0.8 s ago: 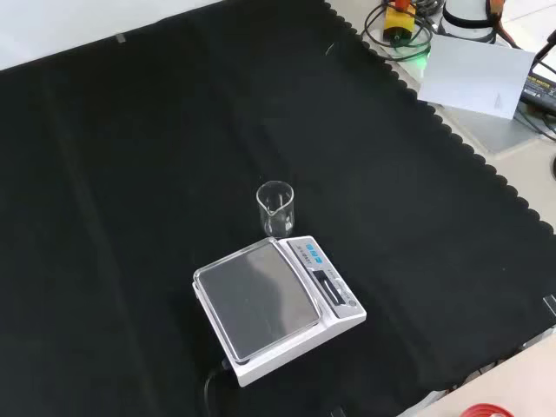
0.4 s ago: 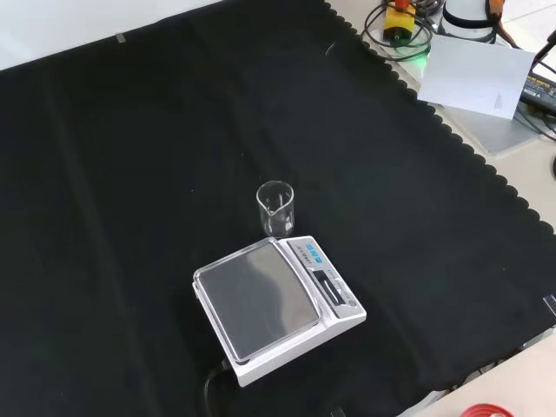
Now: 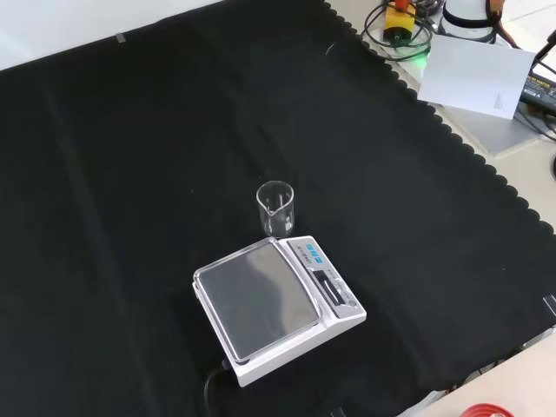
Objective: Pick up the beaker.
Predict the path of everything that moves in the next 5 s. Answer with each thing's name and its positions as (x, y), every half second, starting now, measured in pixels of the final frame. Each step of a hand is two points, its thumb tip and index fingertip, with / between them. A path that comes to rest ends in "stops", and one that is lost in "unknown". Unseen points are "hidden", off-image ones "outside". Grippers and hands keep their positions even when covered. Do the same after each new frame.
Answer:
white five-fingered robot hand: outside outside (322, 38)/(246, 17) (314, 99)/(239, 87) (291, 147)/(210, 135) (289, 179)/(205, 173) (296, 195)/(212, 194) (310, 189)/(225, 191) (319, 216)/(237, 223) (301, 213)/(255, 226) (297, 218)/(258, 220)

